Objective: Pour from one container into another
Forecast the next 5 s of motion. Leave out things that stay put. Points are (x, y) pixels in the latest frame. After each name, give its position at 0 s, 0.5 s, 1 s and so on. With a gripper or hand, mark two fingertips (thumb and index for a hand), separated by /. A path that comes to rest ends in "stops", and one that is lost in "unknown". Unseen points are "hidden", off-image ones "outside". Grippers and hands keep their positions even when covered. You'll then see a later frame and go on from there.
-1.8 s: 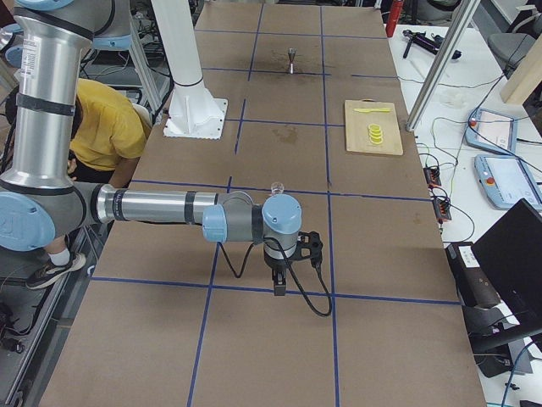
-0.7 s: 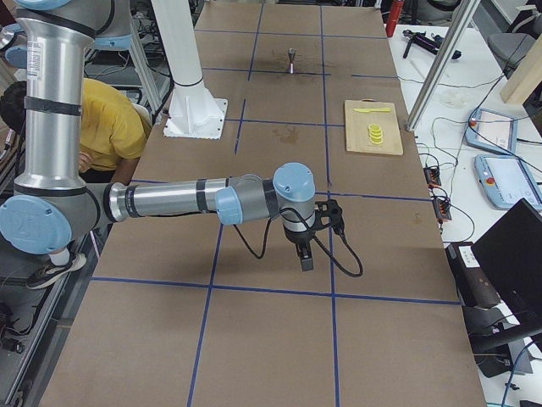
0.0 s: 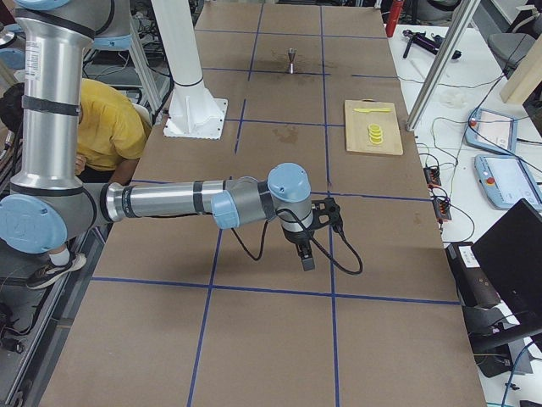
robot's left gripper: outside (326, 3)/(317, 10) (319, 30)/(311, 36) (306, 42)/(300, 49) (296, 49)/(291, 57) (295, 52)/(290, 61) (293, 58)/(289, 66) (292, 63)/(288, 71) stops

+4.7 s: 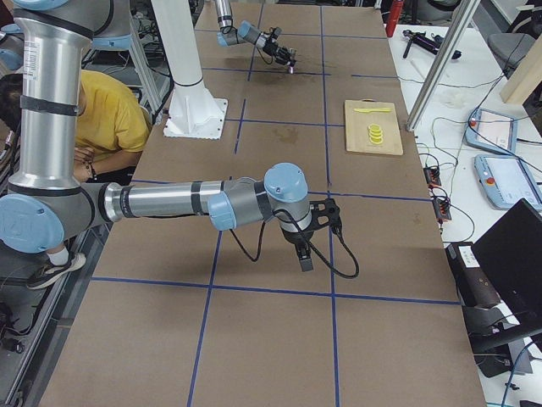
steel jigger: (291, 61) (291, 61) (291, 61) (289, 60) (288, 59) (286, 58) (292, 61) (302, 66) (301, 80) (299, 94) (299, 99)
robot's left gripper: (292, 67)/(290, 70) (291, 67)/(290, 70) (291, 67)/(290, 70) (291, 65)/(290, 67) (291, 62)/(290, 63) (286, 64)/(284, 65) (289, 68)/(286, 69) (302, 78)/(298, 79) (313, 94)/(309, 95) (301, 109)/(297, 109) (298, 111)/(293, 111)
robot's right gripper: (301, 238)/(308, 266) (301, 238)/(308, 266) (301, 238)/(308, 266) (302, 238)/(308, 266) (302, 238)/(308, 267) (304, 237)/(309, 266) (305, 236)/(310, 265) (306, 236)/(310, 265) (306, 236)/(310, 265) (309, 229)/(312, 258) (315, 201)/(315, 228)

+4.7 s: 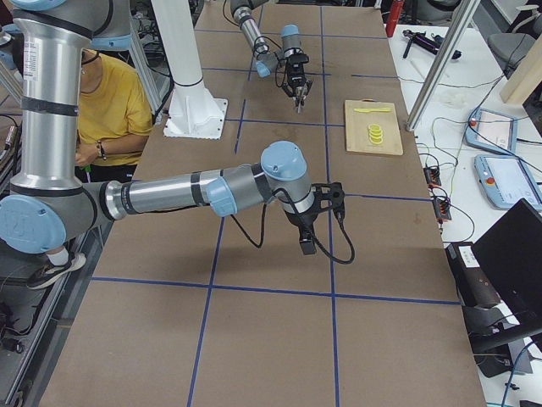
human hand on the left: outside outside outside outside (85, 155)/(81, 165) (78, 155)/(74, 166) (71, 156)/(68, 166) (72, 153)/(67, 164) (72, 155)/(68, 166) (72, 159)/(69, 170) (73, 165)/(72, 175)
human hand on the right: (69, 153)/(66, 164) outside outside outside (74, 149)/(72, 163) (67, 147)/(67, 164) (60, 146)/(63, 164) (61, 152)/(63, 164) stops
robot's right gripper: (311, 220)/(313, 249) (319, 188)/(318, 215) (318, 163)/(314, 187) (304, 164)/(300, 184) (290, 163)/(287, 182) (282, 171)/(280, 188) (283, 177)/(281, 194) (283, 178)/(281, 194) (283, 184)/(281, 200) stops

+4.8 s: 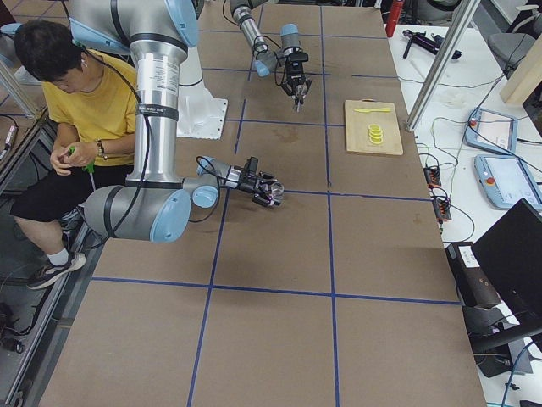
small clear glass cup: (277, 192) (277, 192) (277, 192) (277, 191) (278, 191) (278, 190) (279, 181) (280, 169) (283, 156) (288, 142) (294, 128)
human hand on the left: (71, 162)/(69, 172) (76, 172)/(77, 180) (81, 182)/(84, 189) (84, 185)/(88, 191) (86, 185)/(92, 191) (88, 185)/(95, 191) stops
human hand on the right: (61, 155)/(61, 161) (60, 157)/(58, 165) (59, 159)/(54, 170) stops
robot's right gripper: (282, 187)/(280, 203) (282, 186)/(280, 202) (283, 187)/(281, 202) (283, 188)/(282, 200) (283, 189)/(282, 201) (285, 190)/(283, 199) (286, 181)/(285, 190) (286, 166)/(286, 175) (286, 160)/(287, 168) (287, 143)/(288, 150) (294, 126)/(296, 132)

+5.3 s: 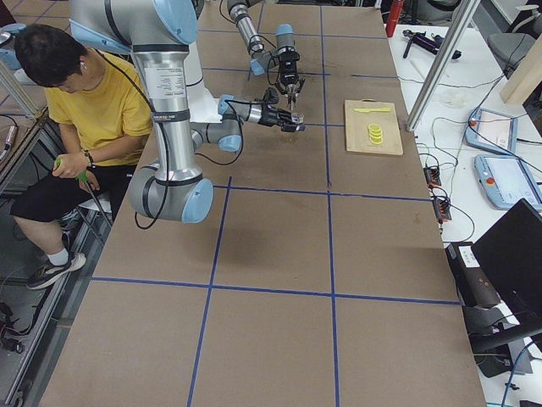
small clear glass cup: (297, 120) (298, 113) (300, 106) (301, 100) (299, 95) (298, 91) (297, 89) stops
robot's right gripper: (302, 122)/(304, 128) (309, 108)/(312, 113) (308, 102)/(311, 106) (303, 102)/(306, 104) (299, 98)/(302, 100) (299, 95)/(302, 96) (299, 95)/(302, 95) (300, 97)/(303, 95) (300, 96)/(303, 94) stops

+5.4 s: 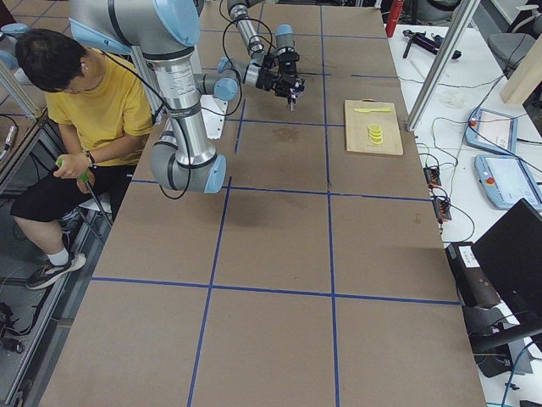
steel jigger: (291, 98) (292, 98) (292, 98) (292, 98) (292, 98) (293, 97) (296, 94) (299, 91) (302, 85) (305, 76) (307, 67)
human hand on the right: (58, 163)/(54, 175) (58, 163)/(54, 175) (58, 163)/(55, 175) (58, 163)/(55, 175) (58, 163)/(55, 175) (57, 162)/(55, 173) (57, 158)/(53, 169) (56, 155)/(52, 165) (58, 156)/(54, 167) (65, 165)/(62, 176) (71, 174)/(70, 185)
robot's left gripper: (291, 108)/(286, 108) (291, 108)/(286, 108) (291, 108)/(286, 108) (291, 108)/(287, 108) (291, 108)/(287, 108) (291, 108)/(287, 108) (293, 106)/(289, 107) (297, 104)/(293, 104) (302, 97)/(298, 98) (308, 87)/(303, 88) (306, 76)/(302, 77)

